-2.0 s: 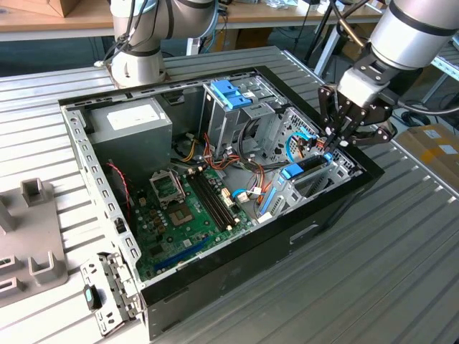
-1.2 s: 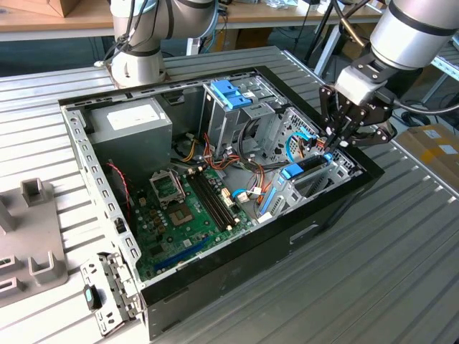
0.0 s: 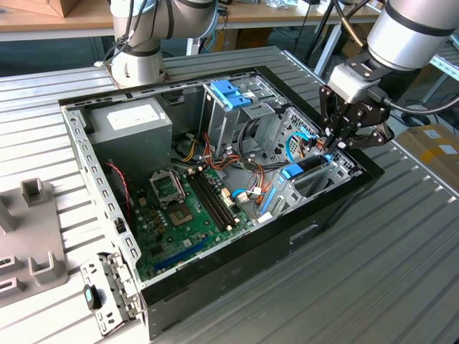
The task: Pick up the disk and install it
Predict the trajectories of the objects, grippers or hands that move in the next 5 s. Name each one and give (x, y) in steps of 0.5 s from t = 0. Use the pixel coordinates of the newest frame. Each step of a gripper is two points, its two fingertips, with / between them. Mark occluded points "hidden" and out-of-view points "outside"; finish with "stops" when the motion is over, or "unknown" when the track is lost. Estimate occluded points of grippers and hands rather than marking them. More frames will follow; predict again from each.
gripper: (331, 146)/(334, 149) (329, 147)/(332, 150) (327, 146)/(330, 149) (324, 144)/(327, 147) (323, 145)/(326, 148) (322, 147)/(325, 149) stops

